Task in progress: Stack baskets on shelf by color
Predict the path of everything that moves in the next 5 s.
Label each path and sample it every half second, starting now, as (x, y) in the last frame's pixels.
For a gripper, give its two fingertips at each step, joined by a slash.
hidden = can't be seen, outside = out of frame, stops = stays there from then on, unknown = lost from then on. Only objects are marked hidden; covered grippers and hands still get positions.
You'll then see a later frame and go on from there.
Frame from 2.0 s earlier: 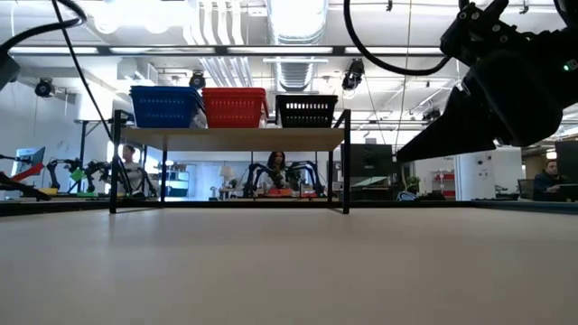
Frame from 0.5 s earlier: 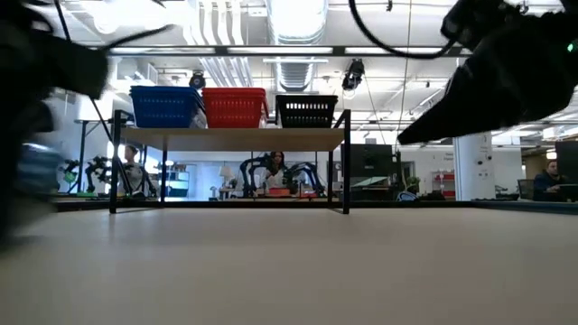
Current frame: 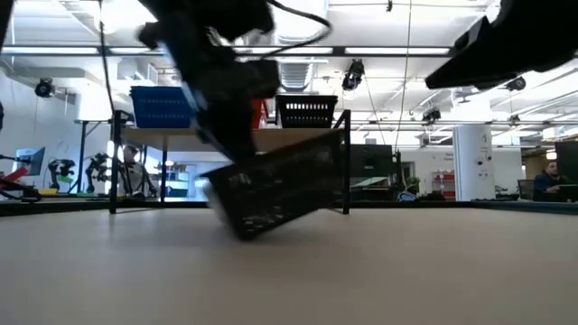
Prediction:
black plastic basket: (275, 183) (341, 197) (341, 197) (341, 194) (334, 151) (317, 26) (312, 59) (308, 92) (306, 108) stops
robot's left gripper: (255, 177)/(255, 177) (324, 165)/(328, 164) (267, 45)/(273, 38) (210, 76)/(213, 60) (193, 110)/(197, 98) (194, 114)/(199, 103) (196, 112)/(202, 101) stops
robot's right gripper: (440, 73)/(435, 76) (446, 84)/(433, 90) (398, 128)/(377, 127) (355, 172)/(347, 168) (354, 132)/(354, 132) (319, 11)/(319, 11) (308, 61)/(308, 61) (312, 74)/(312, 73) (323, 49)/(323, 48) (344, 85)/(345, 84) (331, 80)/(331, 80)

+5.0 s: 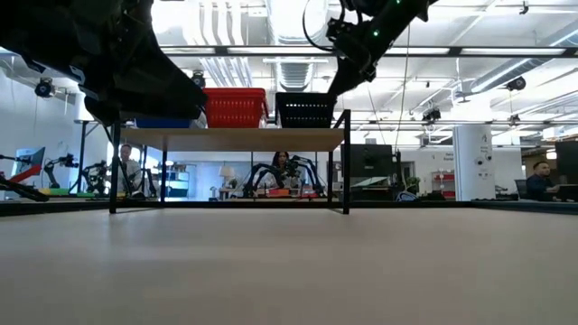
robot's left gripper: (199, 112)/(206, 101) (201, 110)/(207, 98) (201, 110)/(207, 98) (201, 110)/(208, 99) (202, 109)/(209, 97) (203, 107)/(210, 94) (204, 108)/(210, 95) (242, 78)/(243, 76) (199, 45)/(199, 45) (148, 55)/(148, 55) (136, 83)/(136, 83)
robot's right gripper: (331, 80)/(331, 80) (342, 73)/(342, 73) (335, 84)/(335, 84) (339, 89)/(340, 89) (326, 89)/(327, 89) (324, 61)/(324, 61) (402, 49)/(402, 49) (494, 51)/(494, 52) (500, 59)/(500, 60) (501, 54)/(500, 54) (501, 58)/(501, 58)

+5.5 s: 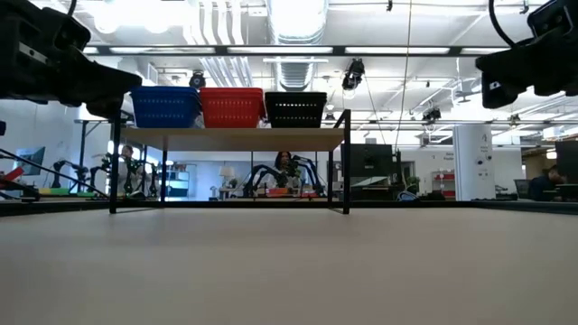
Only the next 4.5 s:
robot's right gripper: (484, 69)/(484, 69) (465, 83)/(465, 83) (457, 86)/(457, 86) stops

